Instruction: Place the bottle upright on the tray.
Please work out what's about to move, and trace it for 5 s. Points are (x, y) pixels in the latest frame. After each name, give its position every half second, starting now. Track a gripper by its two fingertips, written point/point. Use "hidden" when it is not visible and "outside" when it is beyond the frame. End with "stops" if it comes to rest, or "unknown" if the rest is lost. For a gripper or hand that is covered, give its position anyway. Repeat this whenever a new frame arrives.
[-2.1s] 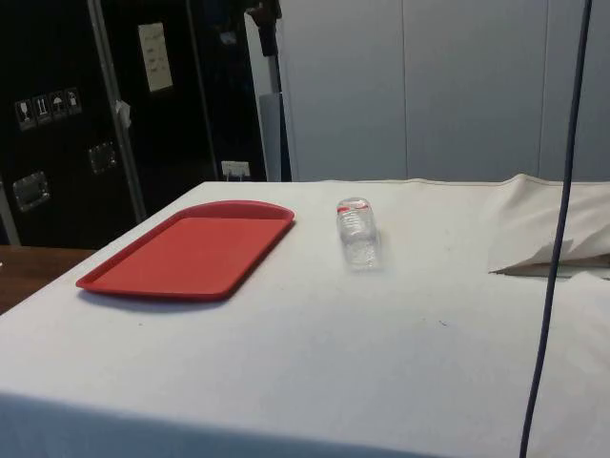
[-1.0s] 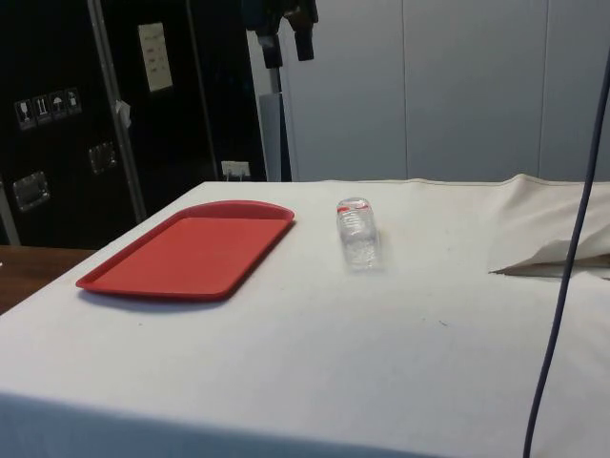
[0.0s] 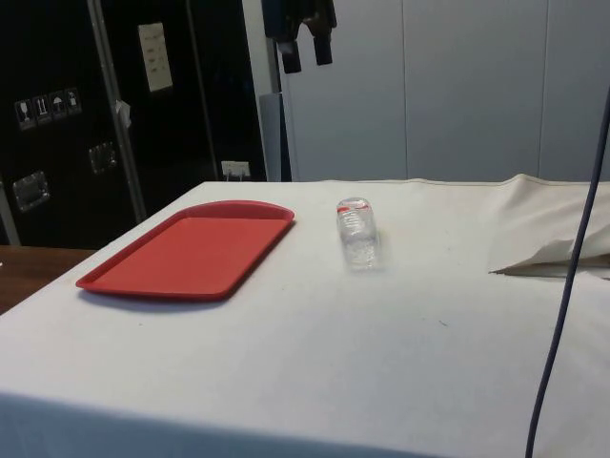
black two-finger gripper: (293, 73)/(325, 64) (297, 77)/(330, 68) (302, 82)/(335, 73) (301, 87)/(334, 77) (300, 96)/(333, 84) (302, 117)/(336, 104) (305, 139)/(339, 125) (309, 159)/(344, 142) (312, 171)/(349, 153) (314, 178)/(355, 161) (315, 183)/(360, 166)

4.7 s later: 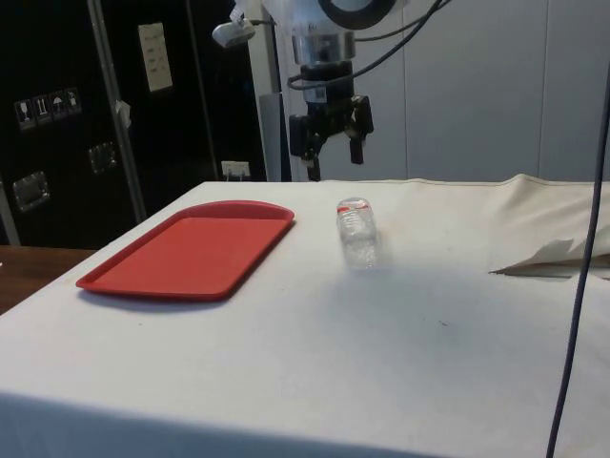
black two-finger gripper: (315, 180)/(357, 163) (316, 184)/(362, 168) (316, 186)/(365, 170) (316, 184)/(367, 169) (316, 183)/(367, 169) (318, 182)/(370, 168) (320, 181)/(372, 167) (322, 178)/(374, 164) (328, 180)/(381, 166) (334, 183)/(387, 168) (337, 185)/(391, 171)

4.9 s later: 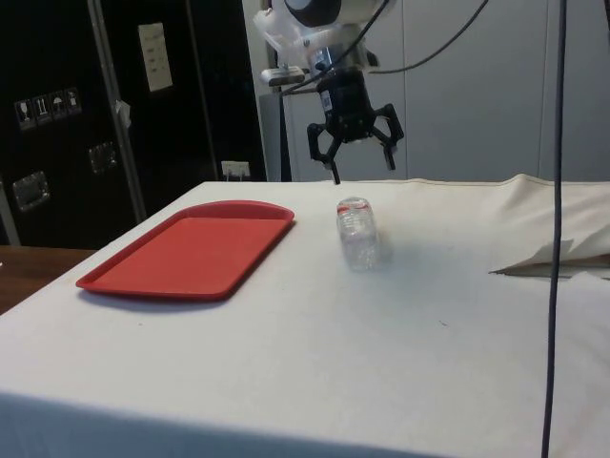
black two-finger gripper: (337, 184)/(392, 170) (334, 188)/(389, 175) (330, 191)/(385, 179) (326, 195)/(382, 184) (326, 197)/(381, 188) (327, 201)/(380, 192) (327, 208)/(380, 201) (329, 214)/(380, 208) (329, 215)/(380, 209) (330, 219)/(382, 213) (331, 223)/(383, 217)

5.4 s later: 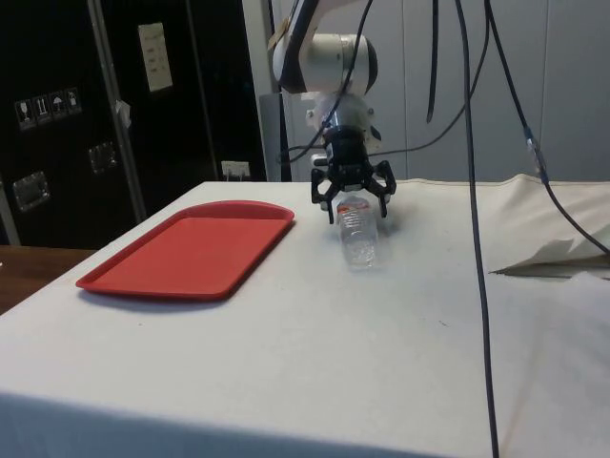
clear plastic bottle: (357, 232) (357, 232) (360, 231) (365, 225) (366, 215) (361, 200) (354, 181) (348, 162) (346, 146) (354, 133) (361, 119)
black two-finger gripper: (332, 224)/(384, 218) (333, 227)/(385, 221) (336, 230)/(385, 224) (344, 229)/(380, 224) (346, 222)/(374, 218) (341, 206)/(369, 202) (336, 186)/(363, 181) (330, 165)/(357, 160) (326, 147)/(354, 142) (334, 134)/(361, 130) (339, 120)/(366, 119)

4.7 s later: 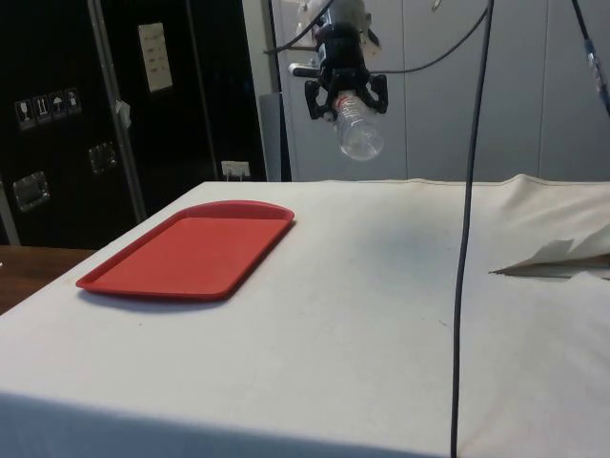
clear plastic bottle: (357, 127) (363, 114) (363, 103) (361, 94) (355, 91) (348, 87) (342, 83) (335, 77) (326, 72) (317, 67) (306, 62)
black two-finger gripper: (336, 128)/(364, 125) (340, 115)/(368, 114) (340, 103)/(367, 103) (338, 93)/(364, 94) (331, 88)/(357, 90) (325, 83)/(351, 85) (319, 79)/(344, 81) (311, 73)/(336, 75) (302, 66)/(327, 68) (293, 59)/(318, 61) (282, 52)/(307, 55)

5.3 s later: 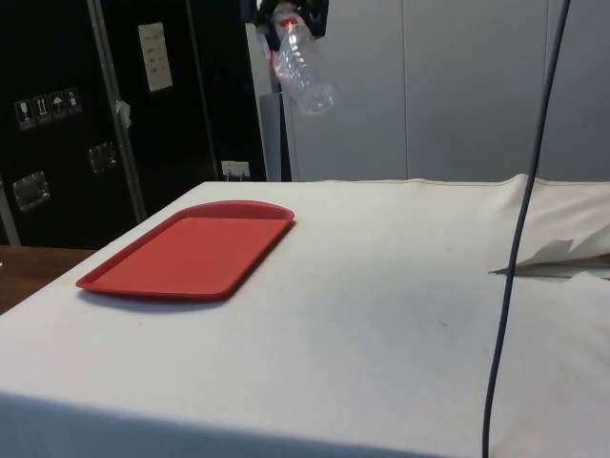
clear plastic bottle: (299, 60) (284, 57) (272, 53) (258, 49) (243, 46) (227, 45) (207, 47) (189, 55) (181, 65) (183, 78) (186, 91)
black two-finger gripper: (274, 50)/(299, 52) (261, 45)/(285, 48) (249, 38)/(273, 42) (236, 31)/(260, 35) (221, 25)/(245, 30) (205, 22)/(228, 28) (186, 23)/(208, 30) (170, 32)/(191, 38) (163, 43)/(182, 48) (166, 57)/(185, 62) (170, 70)/(188, 75)

